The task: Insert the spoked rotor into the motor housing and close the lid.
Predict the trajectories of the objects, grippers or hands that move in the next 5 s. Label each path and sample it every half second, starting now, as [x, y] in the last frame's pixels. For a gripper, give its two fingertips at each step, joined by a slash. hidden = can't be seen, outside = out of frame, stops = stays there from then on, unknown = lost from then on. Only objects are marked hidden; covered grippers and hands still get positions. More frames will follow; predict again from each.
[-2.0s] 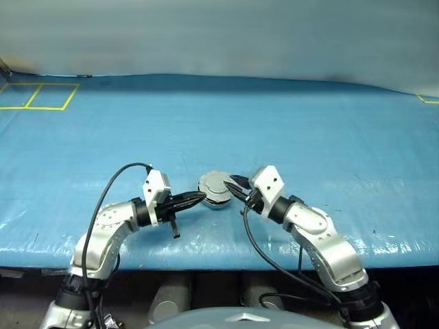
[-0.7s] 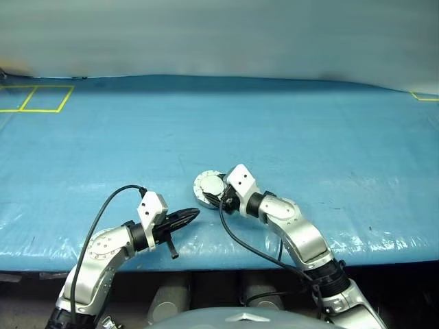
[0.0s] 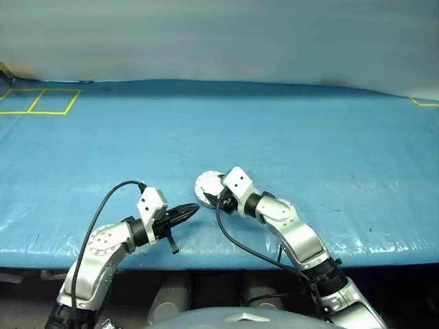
round silver motor lid: [213, 187] [213, 188] [215, 188] [215, 189] [217, 189] [218, 189] [218, 189] [216, 189] [216, 185] [219, 177] [211, 152]
round silver motor housing: [213, 191] [213, 192] [215, 193] [216, 193] [217, 193] [218, 193] [218, 193] [217, 193] [216, 189] [219, 181] [212, 156]
left gripper: [198, 205]/[199, 207] [196, 181]/[197, 184] [203, 186]/[204, 188] [203, 189]/[203, 191] [205, 189]/[206, 191] [205, 189]/[206, 191] [205, 188]/[206, 190] [203, 188]/[204, 190] [199, 186]/[199, 187] [191, 178]/[192, 180] [180, 171]/[189, 175]
right gripper: [204, 193]/[218, 176] [205, 194]/[219, 177] [206, 195]/[220, 178] [206, 197]/[222, 179] [210, 201]/[227, 183] [226, 199]/[233, 197] [225, 196]/[229, 202] [220, 196]/[225, 203] [222, 195]/[224, 202] [223, 186]/[225, 193] [217, 164]/[219, 172]

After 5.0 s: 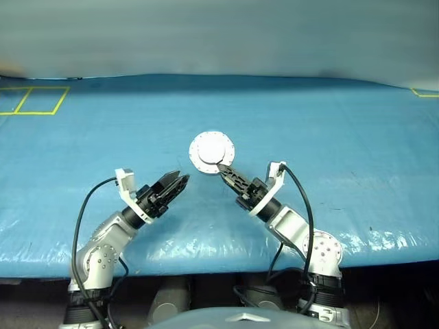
round silver motor lid: [211, 152] [204, 156] [201, 159] [200, 161] [200, 160] [195, 158] [177, 156] [151, 156] [137, 158] [145, 156] [141, 156]
round silver motor housing: [212, 156] [204, 159] [202, 162] [200, 164] [201, 163] [196, 161] [178, 159] [152, 161] [139, 163] [147, 160] [143, 160]
left gripper: [180, 171]/[189, 175] [190, 169]/[193, 162] [204, 167]/[209, 154] [201, 166]/[204, 153] [203, 165]/[207, 152] [200, 162]/[202, 150] [183, 159]/[184, 148] [153, 159]/[153, 150] [115, 155]/[121, 150] [116, 148]/[139, 145] [143, 173]/[168, 173]
right gripper: [217, 164]/[219, 172] [210, 168]/[213, 175] [206, 173]/[210, 180] [204, 174]/[209, 181] [205, 173]/[209, 180] [204, 170]/[209, 179] [206, 169]/[210, 178] [207, 175]/[211, 184] [207, 175]/[215, 182] [220, 175]/[237, 174] [249, 186]/[271, 184]

